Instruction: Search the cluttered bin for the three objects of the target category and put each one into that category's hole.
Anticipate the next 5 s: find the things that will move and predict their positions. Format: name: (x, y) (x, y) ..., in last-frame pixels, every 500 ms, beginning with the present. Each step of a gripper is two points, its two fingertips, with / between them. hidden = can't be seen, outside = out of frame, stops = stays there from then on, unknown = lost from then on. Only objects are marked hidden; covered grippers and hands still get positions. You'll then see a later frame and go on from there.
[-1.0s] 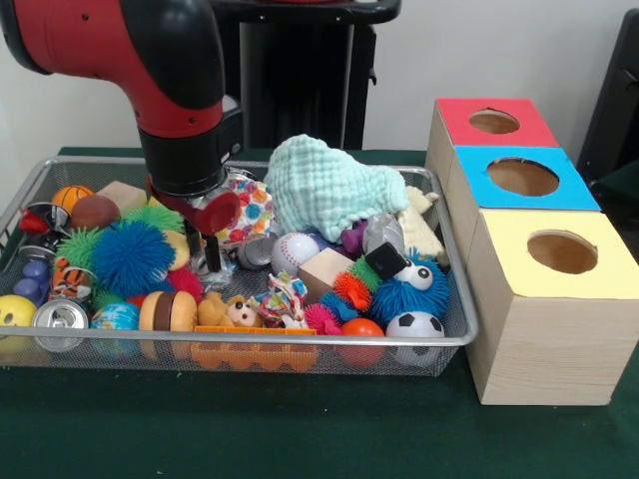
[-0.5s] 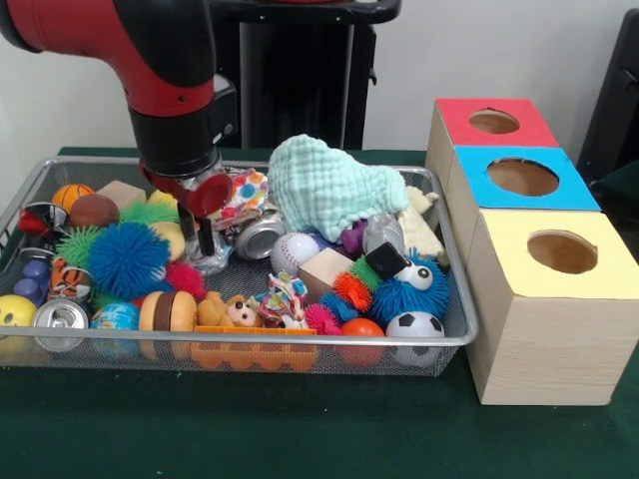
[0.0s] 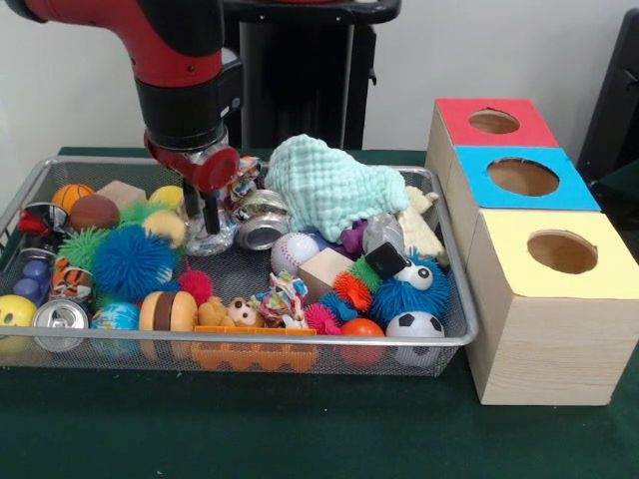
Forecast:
crushed clear plastic bottle: (209, 230) (226, 210) (248, 186) (293, 188) (358, 193) (416, 200) (432, 194) (413, 164) (434, 131) (512, 130) (560, 147)
crushed gold and silver can: (261, 221) (243, 241) (241, 264) stops
pale yellow plush toy: (164, 230) (186, 233) (193, 252) stops
blue spiky ball: (133, 262) (145, 260) stops
gray bottle with black cap: (384, 243) (384, 243) (384, 243) (384, 243) (388, 245) (403, 251) (408, 246) stops
gripper: (202, 226)/(192, 219) (221, 203)/(210, 197) (244, 178)/(233, 172) (288, 180)/(276, 174) (361, 187)/(347, 181) (412, 197)/(399, 191) (435, 194)/(421, 187) (410, 158)/(395, 150) (418, 116)/(404, 107) (523, 114)/(508, 104) (566, 137)/(551, 127)

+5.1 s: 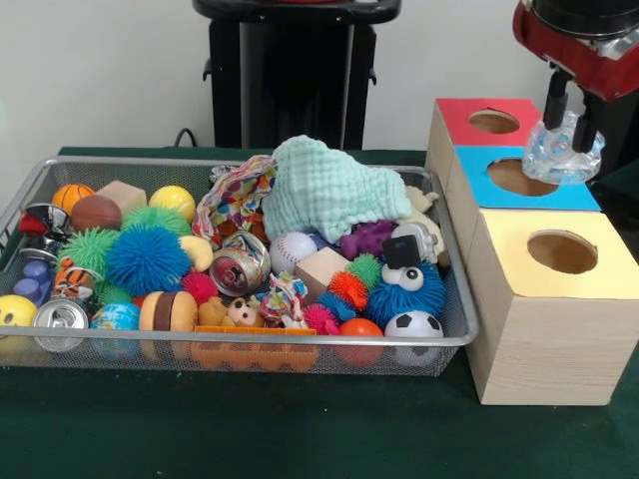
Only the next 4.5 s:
crushed clear plastic bottle: (563, 151) (532, 154) (472, 241) (438, 300) stops
gripper: (565, 139)/(550, 128) (544, 140)/(532, 130) (471, 140)/(471, 140) (420, 162)/(420, 162) (409, 169)/(409, 169) (394, 168)/(394, 168) (364, 156)/(364, 156) (312, 151)/(312, 151) (282, 144)/(282, 144) (296, 180)/(296, 180)

